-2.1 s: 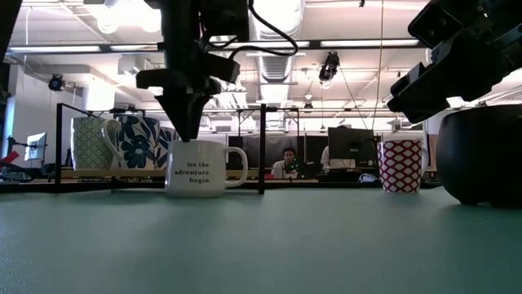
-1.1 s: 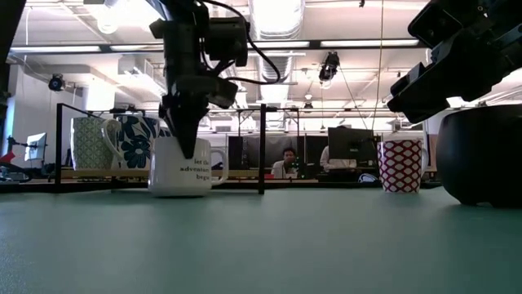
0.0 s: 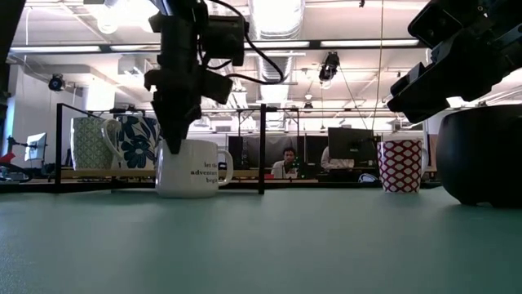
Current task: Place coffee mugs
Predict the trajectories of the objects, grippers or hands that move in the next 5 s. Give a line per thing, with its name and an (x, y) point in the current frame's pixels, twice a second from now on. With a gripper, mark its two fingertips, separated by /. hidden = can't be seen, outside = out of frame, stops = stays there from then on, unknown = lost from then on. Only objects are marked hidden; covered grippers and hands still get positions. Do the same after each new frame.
white mug with lettering: (191, 169) (184, 164) (198, 145) (203, 142) (203, 145) (199, 148) (197, 149) stops
robot's left gripper: (177, 155)/(175, 154) (178, 162)/(178, 162) (194, 132)/(194, 132) (197, 135)/(197, 135) (197, 140)/(196, 140) (194, 142)/(194, 142) (193, 143)/(193, 143) (194, 144)/(194, 144) (198, 132)/(198, 132) (198, 122)/(198, 122) (198, 129)/(197, 128)

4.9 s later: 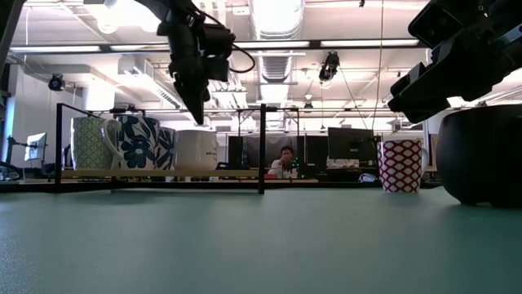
robot's left gripper: (200, 125)/(199, 124) (196, 141)/(195, 141) (193, 142)/(193, 142) (196, 132)/(196, 131) (219, 103)/(219, 102) (231, 87)/(232, 85) (229, 79)/(231, 78) (222, 87)/(223, 86) (214, 103)/(215, 102) stops
robot's right gripper: (400, 99)/(391, 105) (400, 99)/(391, 105) (400, 99)/(391, 105) (400, 99)/(391, 105) (400, 99)/(391, 105) (396, 93)/(387, 97) (383, 66)/(374, 72) (364, 90)/(364, 92) (387, 111)/(390, 113) (388, 137)/(390, 137) (384, 153)/(388, 152)

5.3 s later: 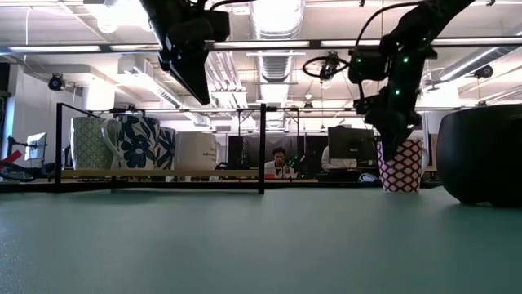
red and white patterned mug: (401, 166) (368, 140) (336, 115) (303, 89) (264, 93) (231, 132) (221, 155) (219, 160) (215, 163) stops
robot's left gripper: (206, 103)/(207, 103) (197, 74)/(198, 73) (193, 57)/(194, 55) (187, 52)/(187, 51) (183, 47)/(184, 46) (174, 59)/(175, 58) (170, 65)/(170, 64) (169, 65)/(170, 63) (167, 65)/(167, 64) (164, 72)/(164, 71) (173, 75)/(174, 73)
robot's right gripper: (384, 161)/(386, 160) (376, 147)/(376, 147) (344, 87)/(344, 87) (305, 74)/(305, 75) (264, 67)/(264, 67) (233, 128)/(232, 128) (222, 154)/(222, 154) (218, 143)/(218, 144) (223, 135)/(221, 137) (284, 91)/(282, 98) (396, 88)/(396, 96)

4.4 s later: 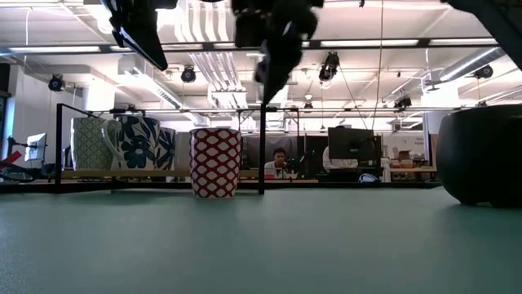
round black mug: (496, 156) (496, 156) (496, 156) (496, 156) (458, 148) (392, 143) (326, 152) (313, 159) stops
robot's left gripper: (165, 69)/(166, 68) (169, 78)/(170, 76) (179, 72)/(180, 70) (178, 73)/(179, 71) (178, 73)/(179, 71) (179, 72)/(180, 71) (176, 75)/(176, 73) (182, 98)/(182, 96) (200, 110)/(199, 110) (207, 131)/(205, 132) (202, 124)/(202, 124)
robot's right gripper: (267, 98)/(264, 104) (373, 81)/(372, 90) (443, 109)/(449, 116) (454, 140)/(460, 146) (461, 156)/(461, 156) (374, 138)/(374, 138) (313, 149)/(313, 149) (292, 155)/(292, 156) (299, 133)/(297, 139) (313, 66)/(311, 78) (324, 69)/(321, 80)

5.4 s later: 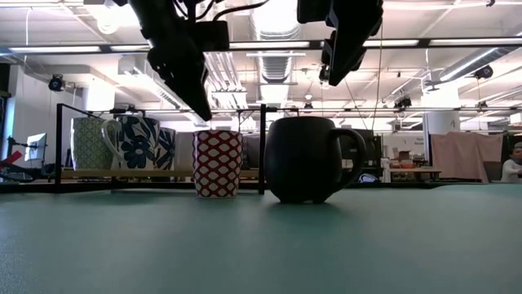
red and white patterned mug: (217, 163) (216, 163) (215, 161) (217, 154) (220, 145) (224, 138) (232, 140) (236, 145) (236, 145) stops
robot's left gripper: (209, 119)/(209, 119) (205, 130)/(204, 131) (212, 157)/(211, 158) (214, 143)/(214, 143) (219, 130)/(219, 130) (220, 133)/(219, 133) (230, 136)/(229, 137) (236, 135)/(234, 137) (235, 126)/(232, 127) stops
robot's right gripper: (335, 73)/(332, 84) (338, 75)/(335, 85) (343, 77)/(340, 86) (348, 79)/(345, 88) (352, 80)/(348, 89) (353, 80)/(349, 89) (357, 82)/(353, 90) stops

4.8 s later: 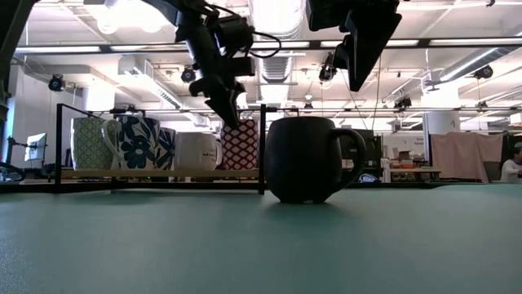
robot's left gripper: (236, 127)/(236, 128) (238, 128)/(238, 128) (237, 129)/(237, 129) (237, 134)/(236, 135) (237, 130)/(236, 131) (235, 130)/(234, 131) (237, 108)/(236, 109) (223, 99)/(221, 97) (217, 68)/(214, 66) (224, 33)/(222, 30) (228, 21)/(226, 17)
robot's right gripper: (358, 82)/(354, 91) (358, 83)/(353, 91) (356, 84)/(352, 92) (355, 85)/(352, 92) (356, 85)/(352, 92) (358, 85)/(354, 93) (363, 86)/(359, 94) (398, 89)/(391, 97) (508, 66)/(499, 78) outside outside

